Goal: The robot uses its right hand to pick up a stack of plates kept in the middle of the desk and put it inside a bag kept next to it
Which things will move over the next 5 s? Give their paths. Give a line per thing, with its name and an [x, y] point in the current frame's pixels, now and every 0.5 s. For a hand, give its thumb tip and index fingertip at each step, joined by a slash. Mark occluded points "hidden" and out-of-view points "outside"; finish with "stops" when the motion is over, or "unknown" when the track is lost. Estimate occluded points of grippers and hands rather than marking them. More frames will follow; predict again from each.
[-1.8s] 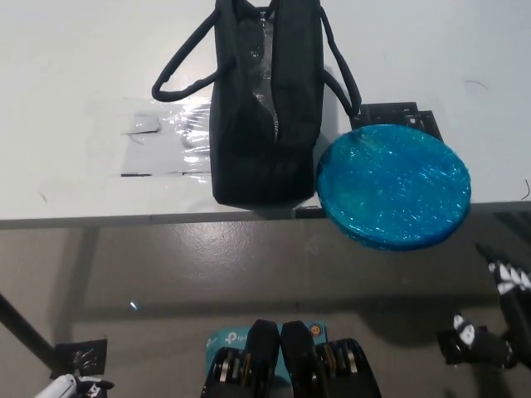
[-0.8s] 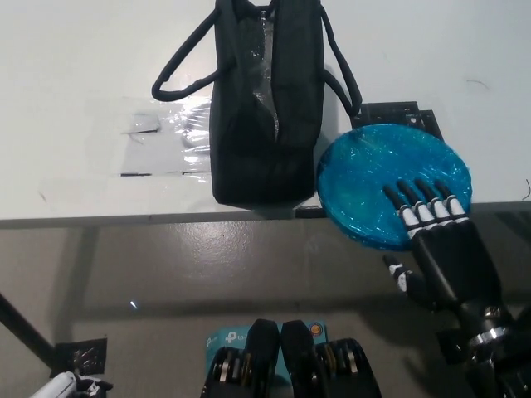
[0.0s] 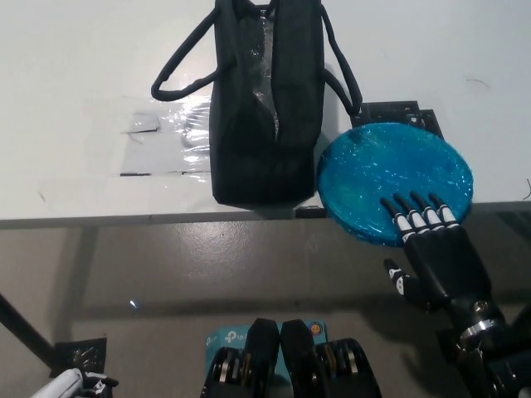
blue wrapped stack of plates: [396, 184] [395, 185] [392, 182] [392, 175] [388, 170] [374, 167] [378, 156] [418, 133] [451, 73] [452, 0] hidden
right robot hand: [386, 260]/[382, 199] [413, 257]/[406, 198] [417, 250]/[412, 198] [416, 230]/[409, 185] [401, 222]/[389, 182] [385, 221]/[379, 186] [386, 211]/[389, 175] [419, 180]/[438, 151] [462, 94]/[494, 82] [484, 0]/[514, 0] outside

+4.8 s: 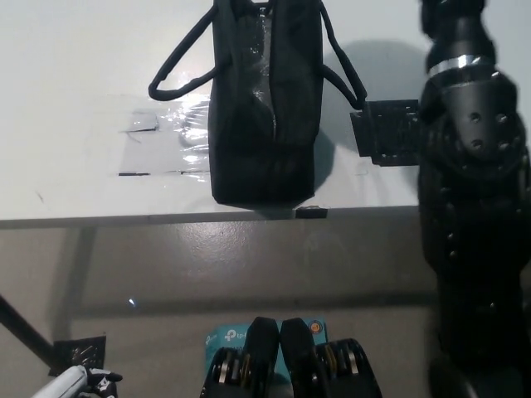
blue wrapped stack of plates: hidden [310, 3] [319, 22] [291, 59] [297, 68] [286, 68] [277, 70] [274, 73] stops
right robot hand: outside [342, 0]/[373, 0] [336, 22]/[368, 4] [299, 72]/[330, 54] [302, 85]/[331, 60] [284, 82]/[314, 45] [262, 106]/[309, 38] [274, 83]/[337, 14] [372, 116]/[438, 55] [475, 256]/[513, 194] [478, 349]/[498, 309]
left robot hand: [123, 377]/[113, 396] [127, 382]/[116, 396] [131, 381]/[120, 396] [134, 378]/[124, 396] [136, 379]/[127, 396] [138, 381]/[128, 396] [139, 381]/[129, 396] [140, 382]/[130, 396] [140, 384]/[130, 396] [139, 386]/[129, 396] [139, 389]/[129, 396]

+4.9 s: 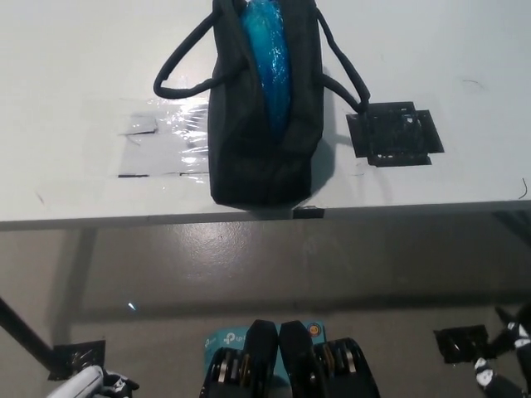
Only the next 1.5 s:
right robot hand: [475, 348]/[497, 308] [486, 352]/[504, 313] [492, 349]/[514, 308] [500, 346]/[524, 307]
left robot hand: [139, 386]/[129, 396] [137, 396]/[126, 396] [133, 396]/[123, 396] [132, 396]/[122, 396]

